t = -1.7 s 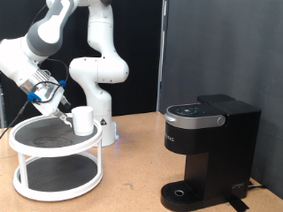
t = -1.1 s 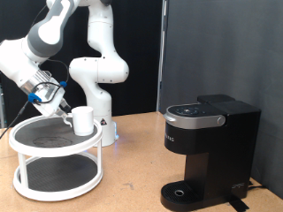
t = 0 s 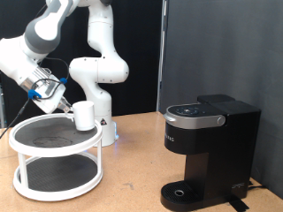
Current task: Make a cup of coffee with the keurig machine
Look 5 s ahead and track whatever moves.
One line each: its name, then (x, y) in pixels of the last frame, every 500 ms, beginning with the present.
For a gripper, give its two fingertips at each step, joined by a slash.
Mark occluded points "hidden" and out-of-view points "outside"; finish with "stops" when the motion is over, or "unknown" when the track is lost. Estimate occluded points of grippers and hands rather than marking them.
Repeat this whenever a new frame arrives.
white mug: (83, 116) (86, 109) (96, 109) (115, 116) (128, 125) (130, 138) (138, 151) (150, 159) (162, 166) (171, 172) (176, 178)
gripper: (69, 110)/(69, 110) (70, 100)/(70, 100) (81, 103)/(81, 103) (101, 110)/(101, 110) (113, 112)/(113, 112) (116, 127)/(116, 127) (124, 141)/(124, 141) (136, 149)/(136, 149) (150, 154)/(150, 154) (158, 163)/(158, 163) (164, 166)/(164, 166)

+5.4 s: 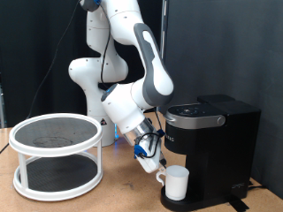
gripper: (164, 165)/(164, 167) (157, 159)/(157, 168) (143, 145)/(144, 158) (146, 132)/(153, 143) (153, 110)/(162, 117) (157, 91)/(166, 95) (158, 80)/(167, 83) (158, 81)/(167, 83) (164, 85)/(177, 80) (163, 82)/(181, 76) (164, 81)/(185, 82)

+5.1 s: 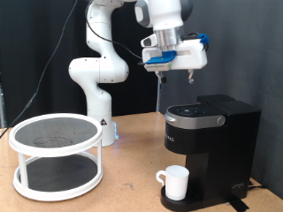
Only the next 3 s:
gripper: (167, 82)/(187, 82) (172, 80)/(193, 77) (172, 85)/(194, 87) (180, 97)/(187, 98) (185, 105)/(185, 105) (185, 109)/(185, 109) (187, 108)/(187, 108)

